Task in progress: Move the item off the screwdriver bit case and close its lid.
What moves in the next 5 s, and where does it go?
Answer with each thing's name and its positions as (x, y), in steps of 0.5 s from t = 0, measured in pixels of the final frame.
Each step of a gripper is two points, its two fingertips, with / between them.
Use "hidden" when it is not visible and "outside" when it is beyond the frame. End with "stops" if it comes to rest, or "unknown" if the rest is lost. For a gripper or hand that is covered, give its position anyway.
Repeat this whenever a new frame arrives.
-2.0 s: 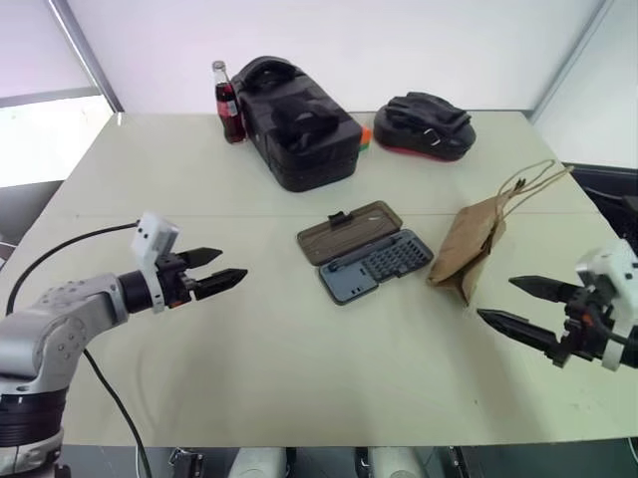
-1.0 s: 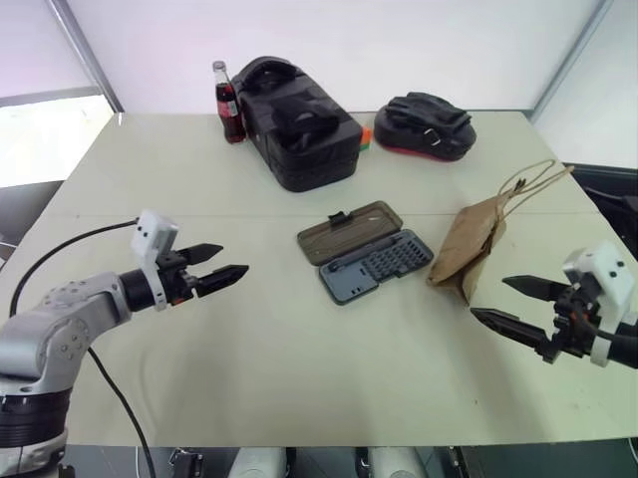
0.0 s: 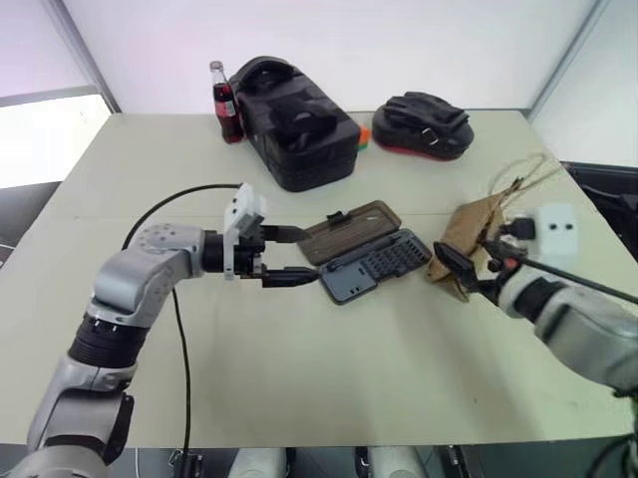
brown paper bag: (471, 242) (477, 238) (477, 237) (520, 192) (587, 209) (600, 228) stops
left gripper: (311, 235)/(321, 275) (310, 235)/(322, 273) (309, 234)/(323, 271) (308, 231)/(325, 268) (320, 234)/(335, 274) (316, 240)/(332, 282) (292, 208)/(312, 238) (294, 201)/(312, 225) (308, 217)/(320, 234) (323, 234)/(329, 243) (328, 246)/(331, 246)
right gripper: (480, 239)/(434, 243) (494, 232)/(455, 248) (488, 238)/(480, 242) (536, 209)/(531, 213) (604, 217)/(599, 221) (611, 230)/(566, 245) (622, 165)/(562, 194) (541, 172)/(490, 209) (500, 212)/(456, 248) (459, 251)/(422, 288) (454, 264)/(417, 299)

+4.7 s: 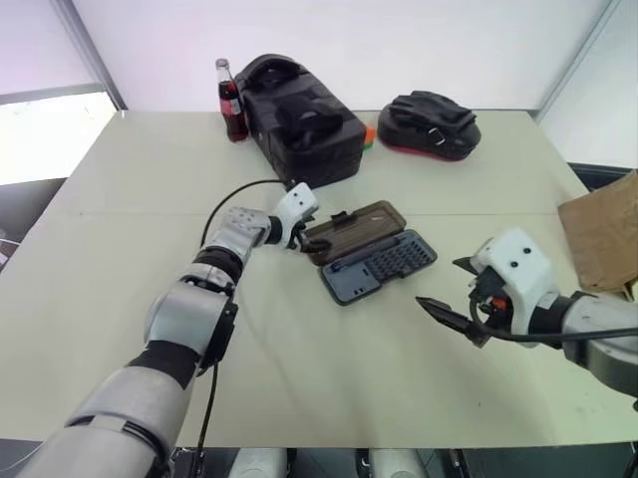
screwdriver bit case: (364, 252) (366, 272) (363, 293) (353, 305) (344, 318) stops
left gripper: (329, 243)/(332, 245) (327, 249)/(330, 247) (323, 254)/(326, 250) (317, 262)/(320, 258) (311, 270)/(314, 267) (312, 253)/(316, 260) (313, 231)/(319, 252) (314, 210)/(322, 244) (306, 281)/(310, 296) (299, 353)/(302, 349) (301, 354)/(304, 350)
right gripper: (452, 262)/(415, 298) (455, 265)/(418, 301) (460, 269)/(421, 302) (458, 281)/(423, 319) (457, 293)/(425, 337) (455, 291)/(424, 336) (454, 286)/(424, 331) (453, 282)/(424, 327) (434, 256)/(409, 296) (406, 242)/(388, 278) (384, 255)/(372, 284)

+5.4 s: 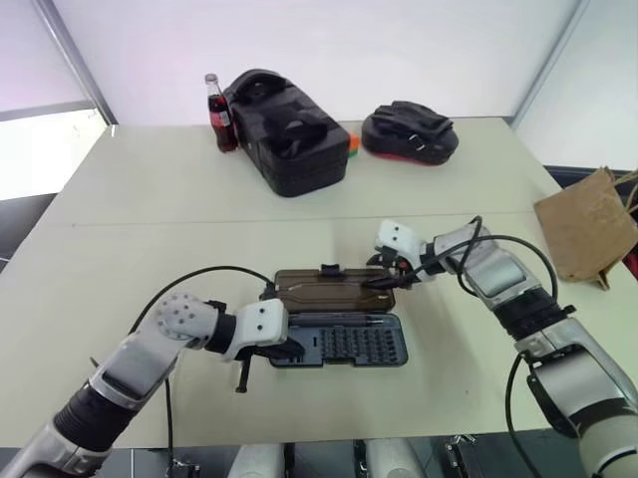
screwdriver bit case: (344, 318) (344, 318) (344, 318) (344, 318) (340, 317) (336, 316) (340, 313) (339, 311) (339, 308) stops
left gripper: (302, 355)/(305, 351) (303, 354)/(306, 350) (305, 349)/(309, 346) (305, 347)/(309, 344) (305, 346)/(308, 342) (305, 344)/(308, 340) (309, 342)/(312, 338) (311, 335)/(314, 332) (302, 311)/(305, 308) (294, 288)/(296, 284) (289, 268)/(290, 264)
right gripper: (366, 263)/(360, 285) (365, 267)/(362, 276) (368, 263)/(368, 271) (366, 264)/(365, 271) (365, 267)/(365, 272) (365, 265)/(366, 270) (371, 258)/(372, 262) (375, 256)/(376, 260) (376, 255)/(377, 258) (378, 253)/(379, 257) (379, 248)/(379, 260)

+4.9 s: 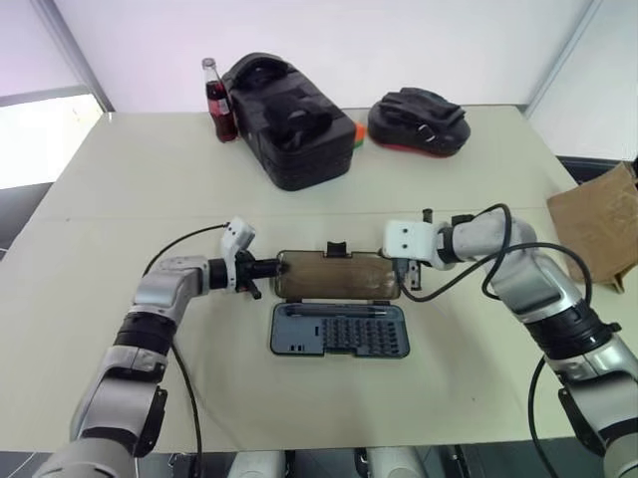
screwdriver bit case: (339, 304) (343, 304) (347, 304) (346, 324) (346, 329) (347, 328) (347, 327) (347, 326) stops
left gripper: (287, 269)/(288, 265) (295, 265)/(296, 261) (303, 257)/(305, 254) (302, 300)/(305, 296) (315, 266)/(317, 262) (331, 277)/(334, 274) (348, 297)/(351, 294) (351, 287)/(354, 284) (346, 259)/(348, 256) (323, 321)/(326, 318) (342, 300)/(345, 297)
right gripper: (379, 252)/(380, 256) (385, 232)/(379, 269) (411, 203)/(390, 247) (433, 192)/(406, 235) (400, 252)/(392, 267) (348, 335)/(348, 339) (334, 349)/(335, 353) (334, 343)/(335, 347) (347, 324)/(347, 328) (361, 329)/(361, 333) (344, 353)/(344, 357)

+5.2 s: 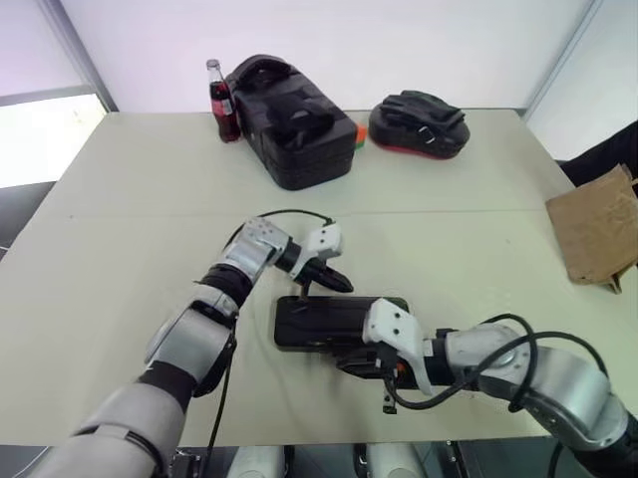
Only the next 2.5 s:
right gripper: (337, 362)/(337, 366) (327, 352)/(328, 356) (319, 349)/(320, 353) (320, 345)/(321, 349) (336, 335)/(337, 339) (348, 329)/(349, 333)

